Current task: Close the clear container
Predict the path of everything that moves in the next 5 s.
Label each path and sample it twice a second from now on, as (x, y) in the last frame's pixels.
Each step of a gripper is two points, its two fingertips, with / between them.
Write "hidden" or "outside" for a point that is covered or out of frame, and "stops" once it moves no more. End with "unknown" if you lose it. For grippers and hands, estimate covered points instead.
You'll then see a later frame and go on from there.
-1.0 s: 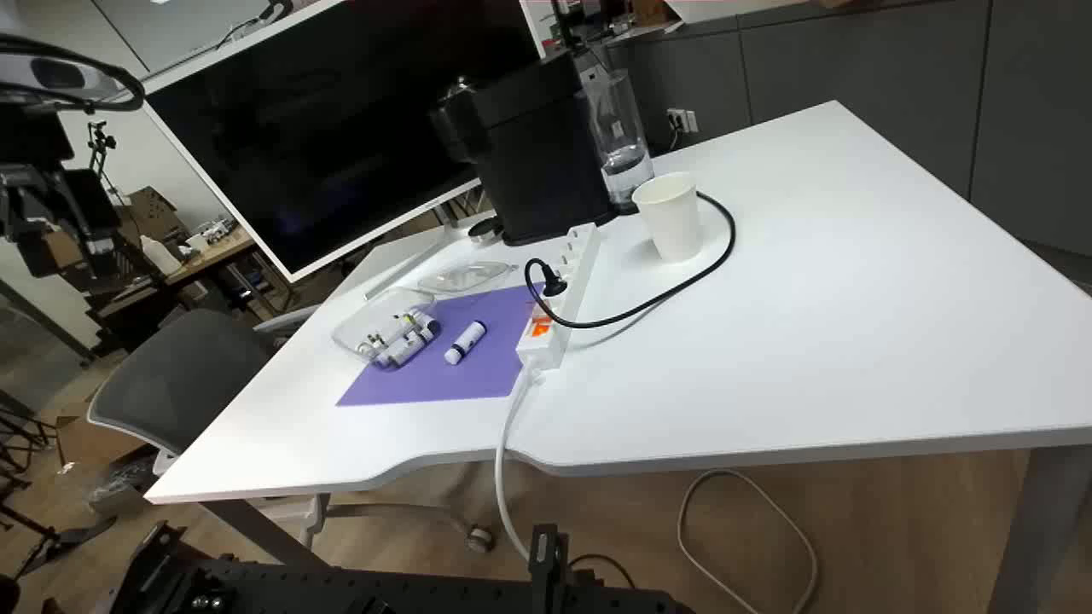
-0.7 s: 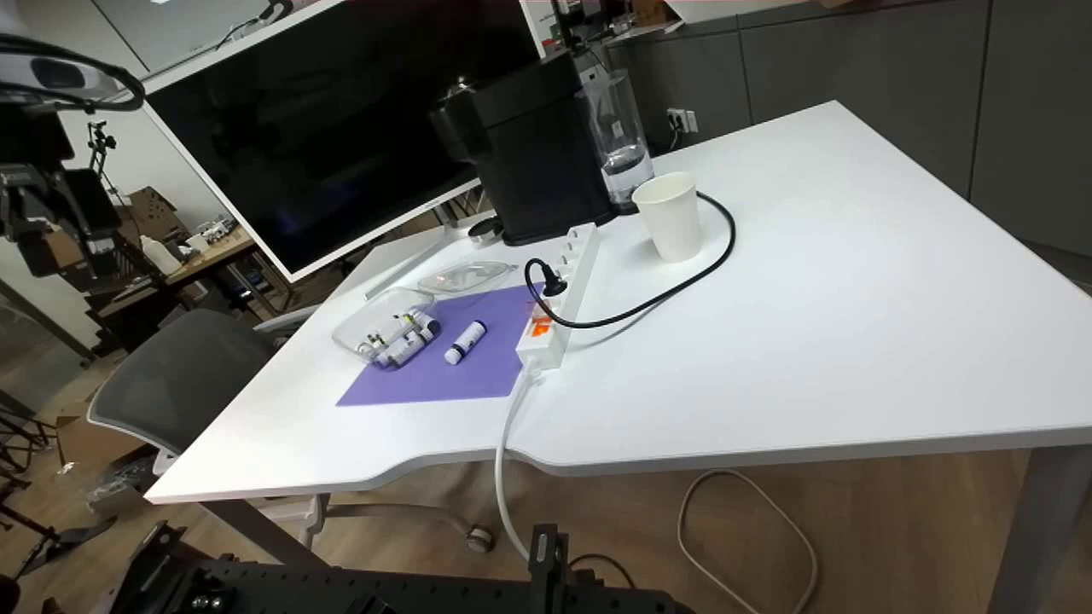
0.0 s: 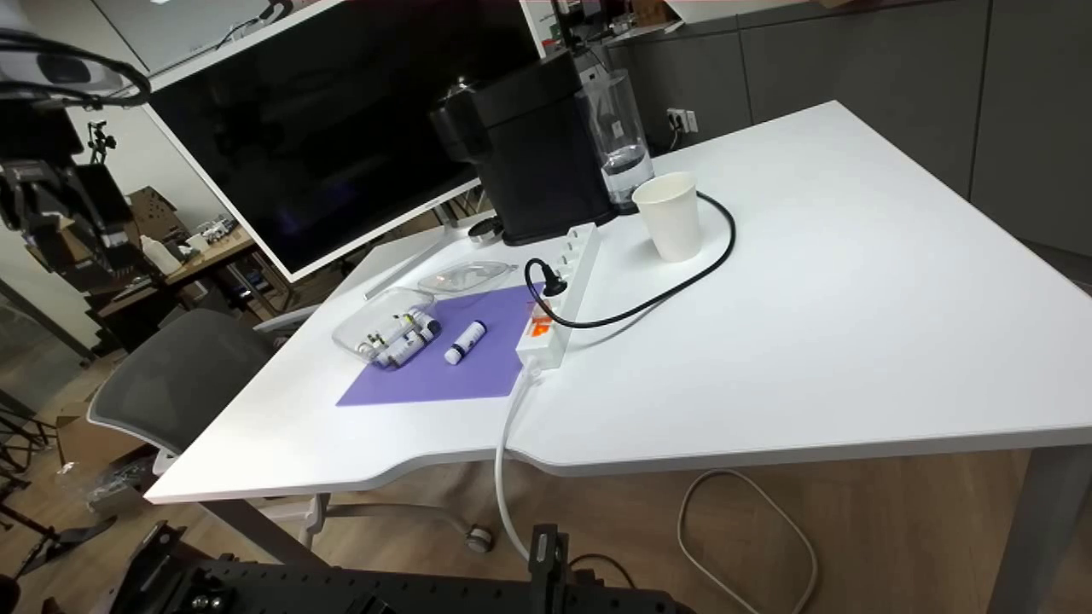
gripper: (125, 266)/(70, 265) (247, 212)/(204, 201) (353, 193)/(318, 168) (373, 193)/(338, 165) (379, 210)/(344, 178) (437, 230)/(405, 194) (469, 259)/(440, 227) (478, 278)/(451, 251) (476, 283)/(450, 256) (485, 300)/(457, 275) (487, 297)/(455, 274)

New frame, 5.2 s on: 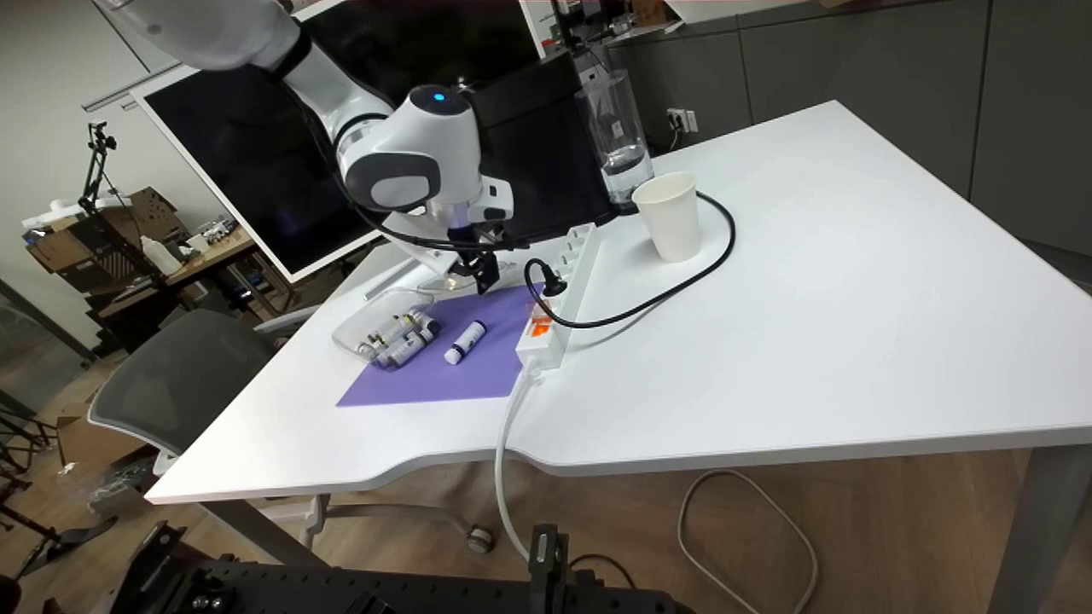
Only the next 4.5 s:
clear plastic container lid: (466, 276) (460, 271) (454, 266) (437, 263) (420, 259) (404, 263) (390, 267) (384, 274) (379, 280) (374, 281)
gripper: (484, 292)/(450, 268) (475, 289)/(434, 266) (465, 289)/(418, 274) (450, 268)/(403, 253) (434, 264)/(384, 252) (419, 266)/(368, 265) (403, 269)/(353, 281) (396, 272)/(350, 296) (394, 274)/(352, 306) (368, 268)/(330, 308)

